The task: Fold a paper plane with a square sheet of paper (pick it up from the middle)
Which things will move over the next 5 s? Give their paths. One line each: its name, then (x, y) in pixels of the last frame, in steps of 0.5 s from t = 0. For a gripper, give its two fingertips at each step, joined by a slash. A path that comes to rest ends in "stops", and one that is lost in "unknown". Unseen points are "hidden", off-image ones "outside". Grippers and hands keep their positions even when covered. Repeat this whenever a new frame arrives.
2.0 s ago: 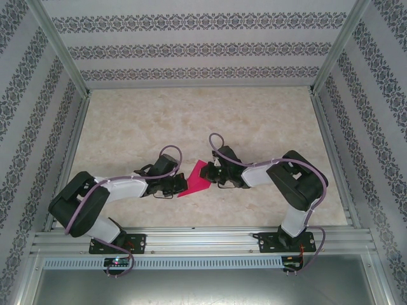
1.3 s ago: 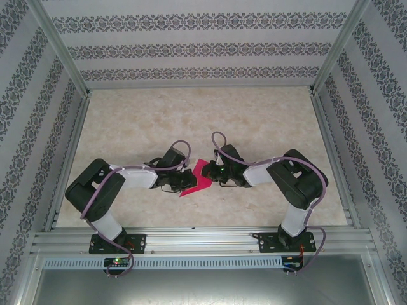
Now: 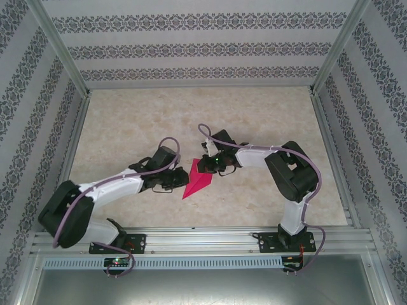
pink folded paper: (198, 177) (199, 176) (200, 175) (201, 175) (201, 175) (201, 175) (201, 175) (200, 173) (199, 172) (199, 171) (210, 169)
robot's right gripper: (198, 170)/(199, 171) (193, 176)/(194, 176) (201, 171)/(202, 171) (216, 154)/(218, 155) (214, 176)/(221, 180) (209, 175)/(215, 180) (207, 174)/(214, 179) (203, 170)/(210, 175) (198, 166)/(204, 171) (198, 169)/(201, 171) (210, 161)/(210, 161)

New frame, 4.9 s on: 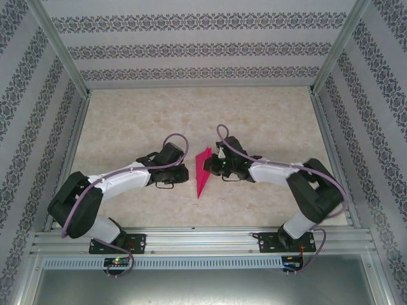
pink folded paper: (203, 169) (237, 166) (222, 173) (211, 178) (208, 176) (205, 174) (205, 173) (208, 174) (209, 174) (208, 172) (208, 171)
robot's left gripper: (183, 177)/(186, 177) (173, 176)/(178, 175) (163, 172)/(168, 171) (167, 176)/(174, 175) (176, 179)/(183, 178) (181, 178)/(190, 176) (191, 175)/(198, 173) (198, 174)/(201, 173) (200, 172)/(200, 172) stops
robot's right gripper: (204, 167)/(204, 167) (235, 158)/(236, 157) (202, 176)/(212, 174) (210, 174)/(214, 175) (215, 181)/(217, 182) (209, 178)/(211, 180) (207, 177)/(209, 179) (210, 178)/(213, 180) (211, 176)/(218, 178) (202, 191)/(211, 184) (203, 189)/(210, 181)

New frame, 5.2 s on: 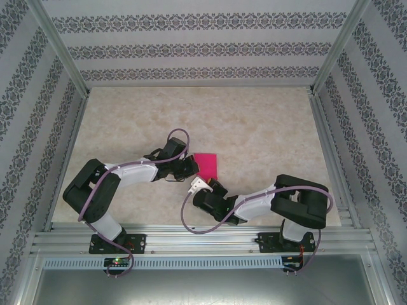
pink folded paper: (207, 171) (205, 173) (203, 173) (201, 174) (200, 175) (200, 176) (198, 176) (196, 175) (195, 175) stops
robot's left gripper: (198, 171)/(198, 170) (197, 171)/(198, 171) (188, 171)/(197, 167) (186, 173)/(195, 169) (190, 172)/(191, 172) (190, 173)/(190, 173) (185, 173)/(190, 170) (174, 168)/(183, 164) (179, 172)/(186, 169) (182, 174)/(193, 169) (180, 174)/(194, 166)
robot's right gripper: (204, 188)/(210, 181) (207, 183)/(208, 181) (207, 181)/(207, 181) (203, 184)/(203, 183) (202, 186)/(203, 184) (203, 185)/(204, 184) (202, 186)/(202, 185) (200, 184)/(200, 183) (200, 182)/(200, 182) (196, 182)/(196, 182) (195, 185)/(195, 185)

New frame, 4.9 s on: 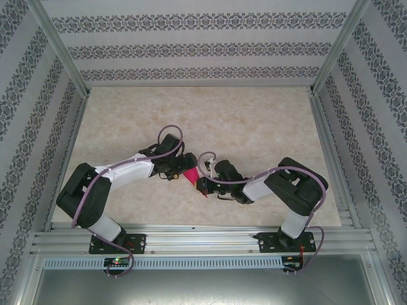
pink folded paper: (193, 175) (191, 176) (191, 176) (192, 176) (192, 176) (193, 175) (192, 175) (190, 173) (187, 173) (184, 174) (183, 176)
robot's left gripper: (180, 173)/(195, 165) (179, 177)/(189, 171) (182, 175)/(184, 174) (182, 173)/(183, 173) (182, 173)/(182, 173) (182, 173)/(182, 173) (177, 171)/(183, 168) (168, 169)/(176, 165) (172, 171)/(182, 167) (171, 171)/(186, 162) (176, 170)/(179, 168)
robot's right gripper: (195, 184)/(196, 184) (194, 185)/(195, 185) (194, 189)/(198, 186) (195, 190)/(200, 184) (193, 188)/(198, 182) (196, 186)/(198, 183) (196, 185)/(196, 185) (194, 183)/(194, 183) (188, 180)/(188, 180) (187, 184)/(187, 184) (186, 183)/(188, 182)

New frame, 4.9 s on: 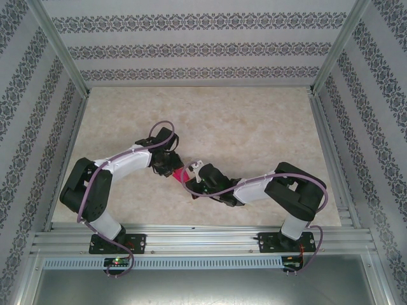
robot's left gripper: (175, 172)/(180, 168) (177, 171)/(177, 171) (177, 171)/(178, 171) (177, 171)/(177, 171) (170, 171)/(178, 166) (166, 171)/(175, 167) (167, 175)/(179, 168) (170, 173)/(177, 169) (175, 170)/(180, 166) (176, 175)/(181, 171) (176, 175)/(181, 172)
robot's right gripper: (187, 183)/(187, 183) (187, 189)/(190, 186) (185, 189)/(189, 184) (189, 186)/(189, 185) (189, 184)/(190, 184) (188, 183)/(188, 183) (183, 186)/(183, 186) stops

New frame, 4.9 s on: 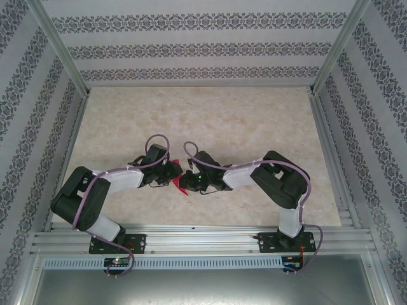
robot's right gripper: (180, 185)/(181, 186) (183, 186)/(187, 187) (184, 183)/(188, 184) (188, 189)/(188, 189) (190, 191)/(191, 192) (197, 193)/(199, 193) (185, 186)/(186, 186) (185, 186)/(185, 187) (182, 185)/(183, 185) (183, 192)/(185, 192) (188, 198)/(189, 198)

